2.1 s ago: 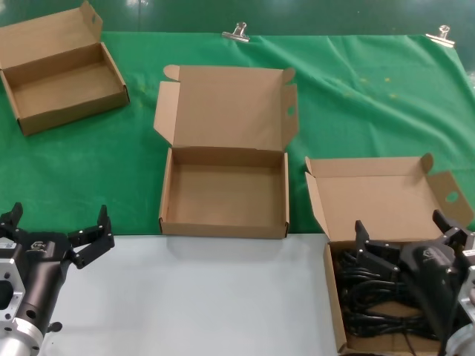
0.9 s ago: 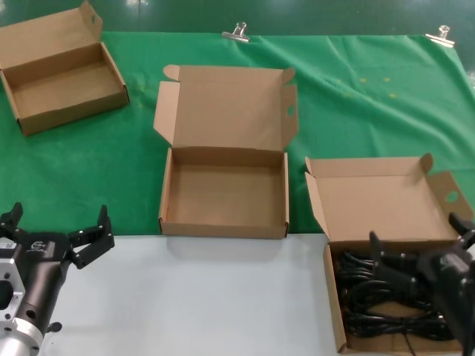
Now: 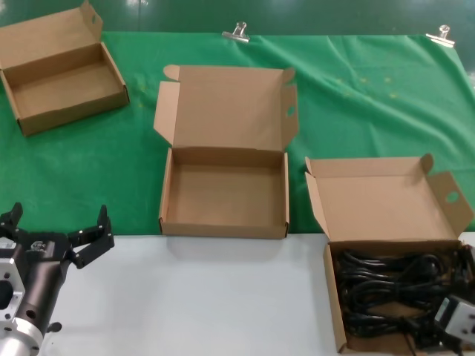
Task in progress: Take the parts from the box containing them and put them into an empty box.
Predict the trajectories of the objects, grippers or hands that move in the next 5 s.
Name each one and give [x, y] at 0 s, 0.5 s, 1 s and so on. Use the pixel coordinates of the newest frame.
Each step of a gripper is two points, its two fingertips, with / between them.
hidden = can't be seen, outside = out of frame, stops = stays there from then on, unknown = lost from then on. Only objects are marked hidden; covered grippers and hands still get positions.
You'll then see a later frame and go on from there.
bundled black power cord: [399, 294] [399, 294] [396, 292] [395, 293] [394, 292] [393, 284] [395, 281] [396, 274] [356, 245] [307, 210] [257, 175]
cardboard box of black cords: [395, 256] [395, 256] [393, 254] [393, 254] [393, 254] [402, 251] [407, 252] stops
robot's right gripper: [405, 309]/[439, 244] [405, 293]/[429, 226] [393, 296]/[414, 229] [389, 297]/[408, 233] [384, 294]/[401, 241] [385, 288]/[396, 255] [388, 283]/[392, 269] [392, 275]/[396, 263] [355, 248]/[360, 236] [278, 184]/[282, 172] [250, 173]/[253, 162]

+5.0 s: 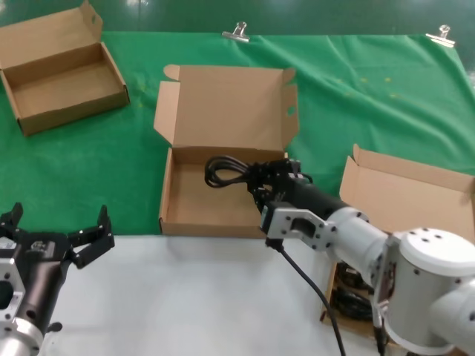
bundled black power cord: [257, 175] [248, 183] [239, 191] [233, 196] stops
robot's right gripper: [250, 173]/[253, 162] [247, 173]/[249, 162] [243, 177]/[248, 155] [259, 173]/[276, 127] [257, 179]/[286, 118] [247, 177]/[296, 115] [257, 173]/[320, 122] [287, 178]/[358, 142] [331, 197]/[406, 177] [365, 219]/[441, 208] [365, 219]/[441, 208]

